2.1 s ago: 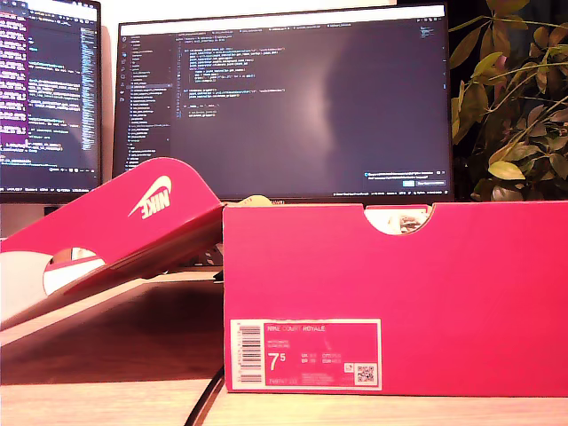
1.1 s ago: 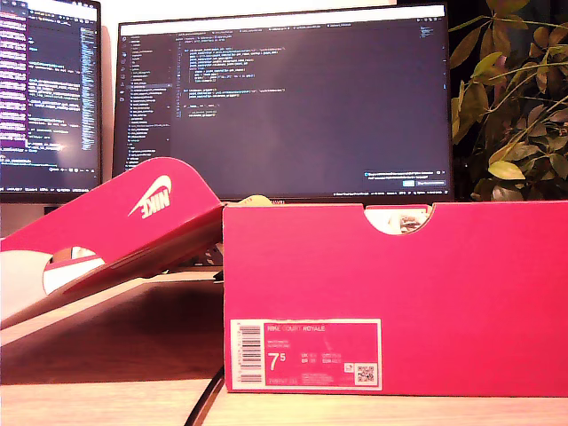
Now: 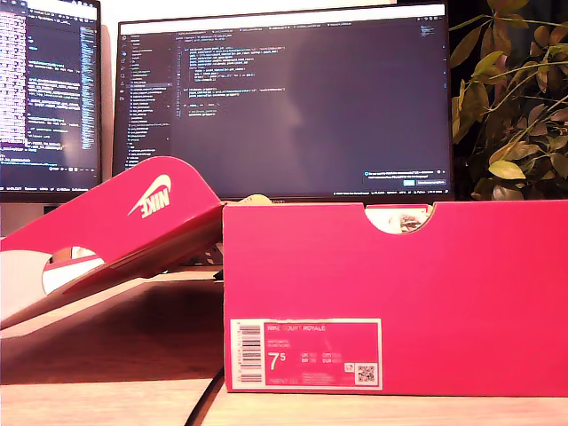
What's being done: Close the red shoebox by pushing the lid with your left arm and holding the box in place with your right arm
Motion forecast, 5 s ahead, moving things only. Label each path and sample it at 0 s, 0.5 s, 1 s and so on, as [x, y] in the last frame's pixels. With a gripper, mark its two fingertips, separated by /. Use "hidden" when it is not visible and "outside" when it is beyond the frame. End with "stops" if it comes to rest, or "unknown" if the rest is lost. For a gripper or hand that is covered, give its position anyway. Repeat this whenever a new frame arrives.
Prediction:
red shoebox lid: [102, 238] [102, 238] [101, 237] [100, 236] [108, 222] [114, 174] [130, 112] [195, 97] [273, 94] [368, 189] [408, 237]
left gripper: outside outside outside outside outside outside outside outside [149, 14]/[159, 10] [123, 9]/[201, 9] [119, 8]/[185, 6]

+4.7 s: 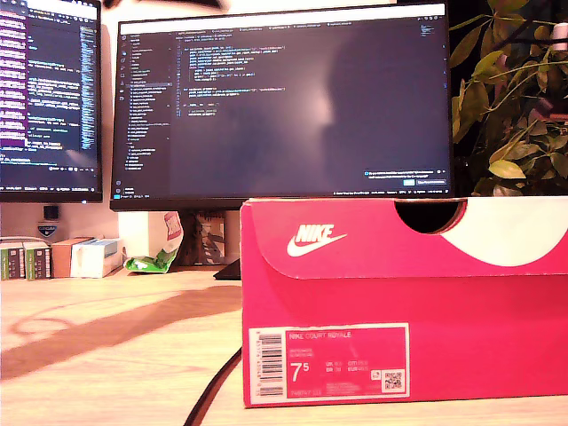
left gripper: [110, 6]/[222, 8] [125, 9]/[161, 5] [130, 12]/[136, 6] [129, 14]/[135, 7] outside outside outside outside outside outside outside
right gripper: outside [525, 91]/[532, 95] [483, 147]/[490, 154] [443, 191]/[451, 196] [449, 133]/[457, 137] outside outside outside outside outside outside

